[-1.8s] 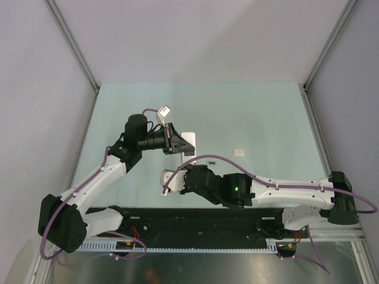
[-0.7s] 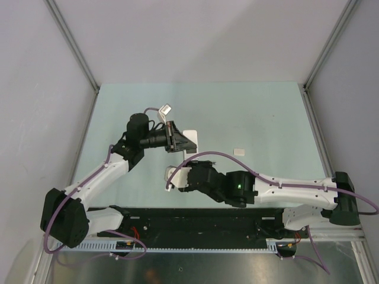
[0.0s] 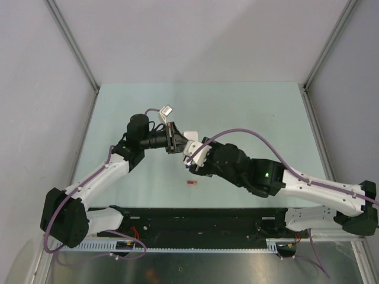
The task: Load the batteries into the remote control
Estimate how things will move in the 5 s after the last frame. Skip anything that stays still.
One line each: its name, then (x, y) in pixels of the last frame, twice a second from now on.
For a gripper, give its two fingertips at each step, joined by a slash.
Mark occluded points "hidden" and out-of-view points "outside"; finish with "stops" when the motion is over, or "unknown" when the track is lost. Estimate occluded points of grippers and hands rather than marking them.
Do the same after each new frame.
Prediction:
white remote control: (191, 150) (191, 150) (189, 143) (186, 137) (185, 137) (185, 137) (185, 137) (185, 138) (185, 140) (185, 149) (178, 164)
blue battery: (191, 166) (192, 166) (193, 159) (194, 151) (194, 150) (194, 150) (194, 151) (194, 152) (194, 154) (192, 163) (185, 177)
robot's left gripper: (196, 148)/(197, 147) (196, 148)/(197, 147) (192, 139)/(192, 138) (188, 132)/(188, 131) (188, 131)/(189, 130) (189, 131)/(189, 131) (189, 131)/(189, 131) (189, 132)/(189, 131) (188, 134)/(189, 133) (188, 141)/(188, 140) (182, 160)/(182, 159)
robot's right gripper: (197, 160)/(203, 145) (200, 154)/(210, 140) (205, 148)/(218, 144) (198, 151)/(205, 151) (191, 151)/(196, 151) (190, 150)/(194, 150) (189, 150)/(193, 150) (190, 151)/(192, 151) (195, 146)/(201, 146) (212, 148)/(223, 147) (212, 166)/(224, 164)

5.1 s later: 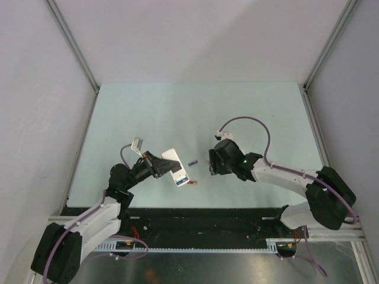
black battery: (211, 163) hidden hidden hidden hidden hidden hidden hidden hidden (224, 169) (223, 165)
robot's right gripper: (211, 169)/(222, 167) (207, 164)/(219, 163) (205, 162)/(218, 162) (208, 161)/(218, 161) (210, 163)/(219, 160) (210, 152)/(221, 149) (219, 163)/(229, 160) (219, 166)/(226, 164) (219, 165)/(224, 164) (221, 164)/(222, 164) (222, 160)/(223, 160)

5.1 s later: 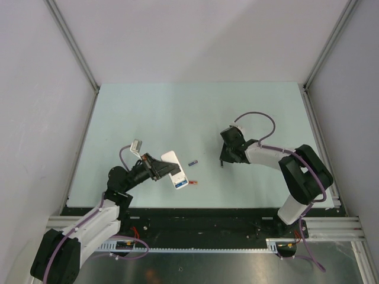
black battery: (222, 163) (221, 160) (221, 152) (218, 150) (217, 149) (216, 150) (215, 151) (214, 153) (214, 152) (214, 151) (215, 147)
robot's right gripper: (222, 159)/(222, 159) (225, 156)/(225, 156) (225, 149)/(225, 149) (223, 145)/(226, 151) (215, 141)/(224, 143) (207, 152)/(223, 144) (211, 153)/(224, 144) (210, 153)/(221, 145) (212, 152)/(221, 145) (212, 150)/(219, 146) (213, 144)/(221, 141)

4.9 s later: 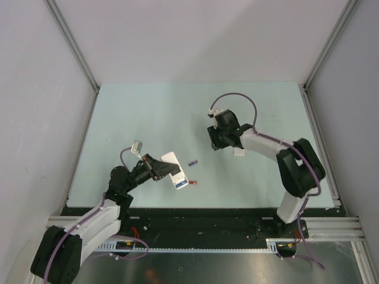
white remote control: (175, 170) (182, 155) (187, 152) (188, 149) (189, 147) (189, 147) (189, 147) (189, 147) (188, 147) (190, 144) (191, 144)
blue battery: (181, 184) (189, 168) (192, 166) hidden hidden hidden hidden hidden hidden hidden (198, 158)
black battery: (215, 147) hidden hidden hidden hidden hidden hidden hidden hidden hidden (197, 155)
robot's left gripper: (177, 165)/(178, 164) (184, 150)/(185, 149) (191, 146)/(191, 145) (193, 142)/(193, 141) stops
robot's right gripper: (213, 146)/(220, 143) (204, 149)/(212, 145) (189, 157)/(198, 152) (192, 155)/(201, 149) (194, 154)/(202, 149) (193, 155)/(202, 150) (194, 155)/(203, 150) (193, 155)/(204, 149) (191, 153)/(205, 147) (196, 147)/(212, 142) (208, 143)/(220, 143)

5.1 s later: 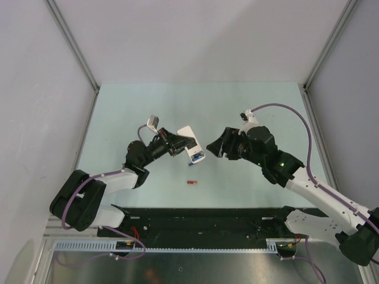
robot's right gripper: (208, 146)/(219, 147) (202, 146)/(209, 148) (199, 149)/(204, 151) (200, 154)/(204, 156) (199, 152)/(202, 154) (198, 153)/(199, 154) (197, 153)/(199, 154) (195, 153)/(196, 154) (194, 155)/(196, 155) (195, 159)/(197, 160) (197, 161)/(198, 162)

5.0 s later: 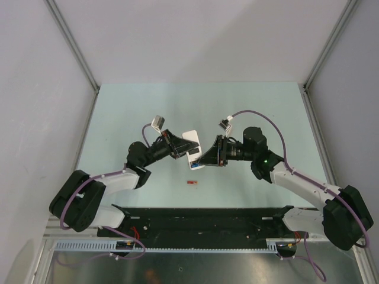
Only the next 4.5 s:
white remote control: (194, 150) (192, 149) (191, 149) (191, 150) (188, 148) (186, 147) (185, 147) (185, 147) (184, 149) (185, 152)
robot's left gripper: (199, 144)/(199, 144) (197, 143)/(197, 142) (196, 143)/(196, 142) (195, 143)/(195, 142) (192, 140)/(192, 139) (189, 140)/(189, 139) (189, 140)/(189, 139) (188, 140)/(188, 140) (188, 142)/(188, 141) (188, 144)/(188, 143)
robot's right gripper: (197, 161)/(198, 162) (195, 160)/(196, 161) (195, 158)/(198, 159) (197, 152)/(202, 154) (194, 157)/(198, 158) (194, 155)/(198, 157) (194, 155)/(196, 156) (194, 156)/(196, 156) (193, 157)/(197, 157) (207, 148)/(214, 149)

